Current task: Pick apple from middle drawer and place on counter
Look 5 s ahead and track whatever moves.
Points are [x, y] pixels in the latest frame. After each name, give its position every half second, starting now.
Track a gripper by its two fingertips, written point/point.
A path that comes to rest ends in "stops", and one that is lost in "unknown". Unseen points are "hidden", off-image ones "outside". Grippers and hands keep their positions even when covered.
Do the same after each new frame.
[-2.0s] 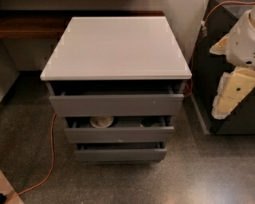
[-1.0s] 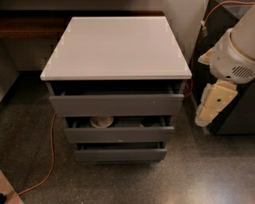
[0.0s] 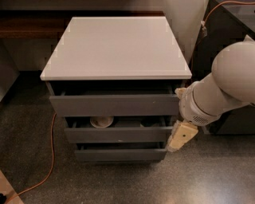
robot gripper: [176, 91]/[170, 149] [175, 94]/[172, 148] [174, 96]/[174, 147] [169, 103]/[174, 149] [165, 108]/[172, 152] [161, 112]/[168, 154] [158, 114]/[166, 154] [152, 118]/[159, 157] [148, 121]/[154, 158] [144, 121]/[149, 156] [141, 120]/[145, 153]

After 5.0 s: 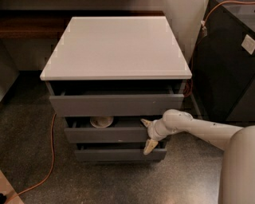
red apple: hidden hidden hidden hidden hidden hidden [127, 113] [126, 114] [127, 116] [127, 119] [126, 122]
gray drawer: [119, 128] [119, 128] [119, 129] [119, 130] [119, 133] [119, 135] [119, 137] [119, 137] [119, 139] [119, 142] [119, 144]
white bowl: [102, 119] [102, 119] [102, 119] [102, 121] [101, 124] [101, 128] [100, 131] [100, 132] [100, 135] [100, 138] [100, 142]
green sponge: [149, 122] [149, 122] [150, 123] [150, 124] [151, 128] [151, 131] [151, 134] [152, 135] [152, 138] [153, 141] [153, 145]
robot gripper: [141, 120]/[145, 153] [140, 119]/[143, 151] [138, 122]/[140, 145] [137, 127]/[138, 142] [138, 131]/[139, 144] [139, 136]/[139, 147] [139, 139]/[139, 151] [140, 141]/[140, 152] [140, 144]/[140, 156] [141, 148]/[141, 160] [141, 153]/[141, 165]

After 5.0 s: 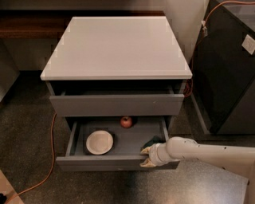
red apple: [126, 122] [127, 123] [126, 125] [126, 125] [127, 124] [126, 124] [126, 124] [126, 125] [126, 126] stops
white bowl: [100, 142] [99, 144] [99, 146] [98, 146] [98, 145] [99, 145] [99, 145] [99, 145] [99, 147] [99, 148] [99, 149]
green sponge: [153, 145] [153, 147] [153, 149] [153, 149] [153, 148] [153, 148] [153, 148] [153, 148] [154, 150] [154, 151] [154, 152]
robot gripper: [141, 153]/[141, 165] [141, 154]/[141, 167] [141, 157]/[141, 169] [140, 155]/[140, 169] [138, 155]/[138, 167] [138, 154]/[138, 167] [137, 154]/[138, 167] [138, 155]/[138, 167] [139, 157]/[140, 169] [140, 159]/[141, 170] [141, 161]/[141, 172]

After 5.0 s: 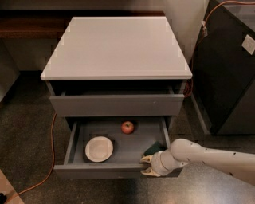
robot gripper: [141, 161]/[141, 172] [141, 162]/[142, 173] [141, 162]/[142, 173] [141, 162]/[142, 173] [141, 157]/[144, 175] [142, 149]/[147, 178] [142, 141]/[150, 181] [138, 132]/[145, 170] [137, 129]/[137, 166] [138, 128]/[129, 162] [139, 126]/[120, 153]

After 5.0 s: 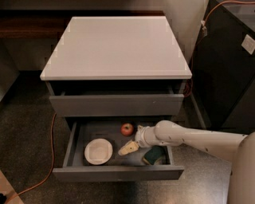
red apple: [127, 129] [127, 129] [127, 129] [127, 129] [127, 129] [127, 129] [125, 130] [126, 131] [126, 134] [128, 135] [130, 136]
robot gripper: [139, 126]/[120, 153] [139, 127]/[120, 153] [139, 125]/[120, 149] [138, 123]/[119, 145] [136, 121]/[118, 142] [133, 122]/[117, 139] [125, 126]/[118, 135] [126, 126]/[119, 135] [127, 127]/[119, 139] [128, 128]/[121, 140] [129, 129]/[123, 142]

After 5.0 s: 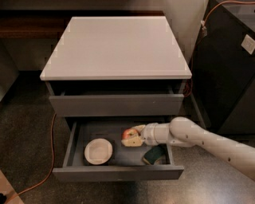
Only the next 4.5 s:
red apple: [130, 136] [131, 130] [130, 124] [130, 122] [130, 116] [129, 104] [130, 91] [134, 82] [133, 80] [129, 65]
robot gripper: [129, 129]/[123, 142] [129, 123]/[123, 136] [129, 116]/[123, 130] [129, 114]/[122, 128] [129, 108]/[122, 122] [128, 96]/[120, 111] [129, 83]/[122, 98] [131, 74]/[126, 89] [130, 72]/[125, 86] [126, 58]/[121, 71]

